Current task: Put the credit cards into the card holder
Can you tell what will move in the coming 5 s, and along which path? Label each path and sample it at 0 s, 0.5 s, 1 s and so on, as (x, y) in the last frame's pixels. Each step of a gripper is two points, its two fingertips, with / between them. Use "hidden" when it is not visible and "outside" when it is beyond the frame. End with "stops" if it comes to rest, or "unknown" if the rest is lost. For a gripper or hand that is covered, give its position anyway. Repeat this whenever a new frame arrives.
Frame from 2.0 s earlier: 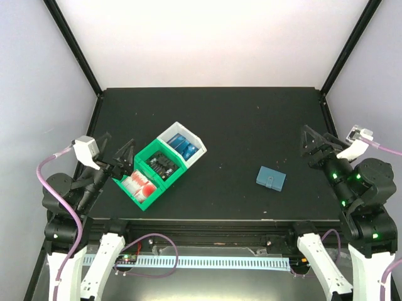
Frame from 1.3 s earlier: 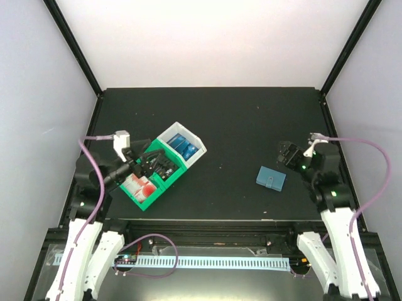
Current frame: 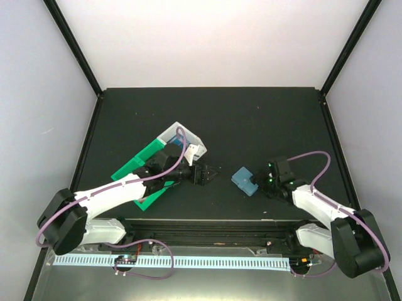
blue card holder: (246, 181) (242, 182) (238, 182) (234, 182) (233, 182) (232, 182) (231, 179) (231, 176) stops
robot's left gripper: (205, 167)/(220, 173) (209, 178)/(223, 182) (226, 180)/(233, 182) (223, 183)/(227, 184) (220, 183)/(223, 183) (220, 183)/(222, 183) (210, 180)/(220, 182) (217, 169)/(232, 173) (217, 175)/(228, 177) (214, 172)/(221, 173) (217, 173)/(223, 174)
robot's right gripper: (250, 178)/(260, 187) (245, 172)/(258, 179) (241, 181)/(248, 182) (235, 183)/(243, 185) (230, 182)/(238, 185) (231, 185)/(236, 187) (235, 181)/(236, 181) (233, 179)/(234, 179) stops

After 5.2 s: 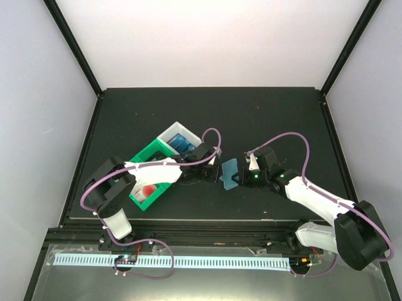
robot's left gripper: (219, 174)/(220, 175) (219, 170)/(220, 171) (219, 172)/(220, 172) (220, 172)/(221, 172) (218, 172)/(219, 172) (218, 171)/(219, 171) (218, 171)/(219, 171) (218, 171)/(219, 171) (218, 171)/(219, 171) (210, 173)/(215, 174) (199, 172)/(209, 173)
robot's right gripper: (233, 178)/(234, 178) (230, 179)/(242, 181) (224, 175)/(239, 176) (229, 178)/(243, 179) (246, 174)/(256, 175) (232, 172)/(238, 172) (226, 175)/(233, 175) (233, 179)/(241, 178) (236, 171)/(242, 171) (222, 180)/(233, 178) (221, 183)/(234, 181)

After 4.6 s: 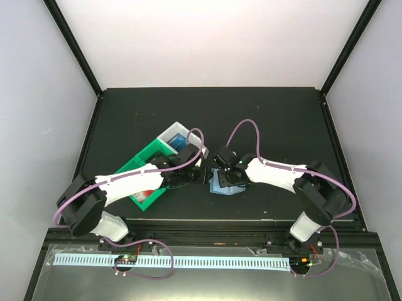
robot's left gripper: (204, 174)/(212, 175) (199, 174)/(208, 174) (202, 174)/(210, 175) (202, 173)/(211, 174) (195, 168)/(208, 170) (177, 158)/(194, 162) (166, 159)/(176, 161) (164, 166)/(173, 169) (162, 167)/(172, 170) (161, 163)/(173, 167) (164, 164)/(171, 166)
robot's right gripper: (221, 181)/(233, 179) (221, 183)/(234, 181) (224, 181)/(235, 179) (230, 180)/(236, 179) (222, 175)/(232, 174) (224, 174)/(237, 173) (214, 177)/(225, 176) (195, 164)/(206, 164) (187, 164)/(196, 167) (184, 157)/(191, 160) (186, 154)/(193, 157)

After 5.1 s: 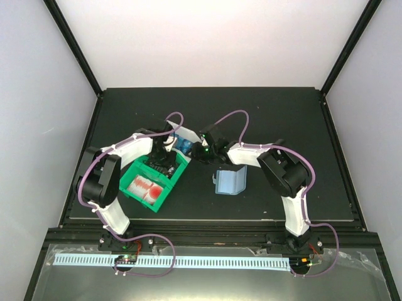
black VIP credit card: (162, 166) (165, 168) (165, 168) (165, 168) (165, 167) (173, 163) (183, 159) (190, 156) (200, 160) (228, 170) (240, 176)
robot's left gripper: (167, 165)/(173, 166) (172, 166)/(175, 166) (178, 167)/(182, 167) (177, 171)/(181, 171) (172, 166)/(173, 166) (172, 146)/(172, 146) (186, 152)/(186, 151) (184, 156)/(184, 155) (185, 161)/(187, 156) (201, 174)/(210, 171) (219, 182)/(228, 182)
robot's right gripper: (187, 154)/(193, 157) (187, 155)/(194, 158) (188, 155)/(194, 158) (188, 155)/(194, 158) (186, 151)/(196, 155) (183, 138)/(194, 139) (189, 156)/(193, 158) (196, 159)/(198, 160) (200, 158)/(200, 158) (233, 174)/(233, 174) (245, 179)/(245, 179)

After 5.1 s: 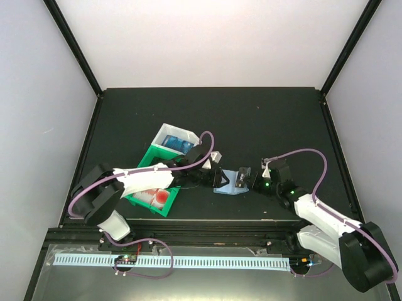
black VIP credit card: (242, 177) (240, 172) (236, 168) (231, 175) (231, 177) (231, 178) (226, 179) (223, 178) stops
robot's left gripper: (219, 182)/(229, 182) (214, 179)/(223, 180) (211, 180)/(218, 181) (211, 182)/(218, 183) (211, 183)/(217, 184) (211, 183)/(216, 184) (211, 183)/(217, 184) (210, 183)/(216, 184) (210, 183)/(217, 184) (210, 179)/(219, 180) (212, 180)/(219, 181)
robot's right gripper: (245, 179)/(245, 179) (244, 180)/(244, 180) (238, 168)/(238, 168) (234, 177)/(234, 177) (236, 180)/(236, 180) (235, 181)/(235, 181) (230, 182)/(230, 182) (226, 181)/(226, 181) (223, 182)/(227, 183) (227, 181)/(233, 182) (230, 183)/(230, 184)

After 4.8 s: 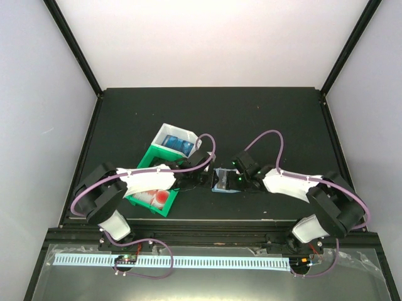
robot's left gripper: (211, 179)/(218, 180) (213, 181)/(220, 182) (216, 185)/(220, 185) (217, 185)/(221, 185) (220, 183)/(221, 183) (224, 183)/(231, 183) (234, 180)/(243, 181) (235, 178)/(246, 180) (207, 148)/(224, 155) (156, 184)/(168, 185) (153, 188)/(164, 187)
robot's right gripper: (229, 183)/(231, 183) (230, 183)/(230, 183) (229, 183)/(229, 183) (229, 183)/(229, 183) (229, 183)/(232, 183) (237, 177)/(241, 178) (251, 174)/(255, 175) (254, 175)/(259, 176) (240, 165)/(249, 166) (198, 179)/(209, 178) (184, 185)/(196, 183)

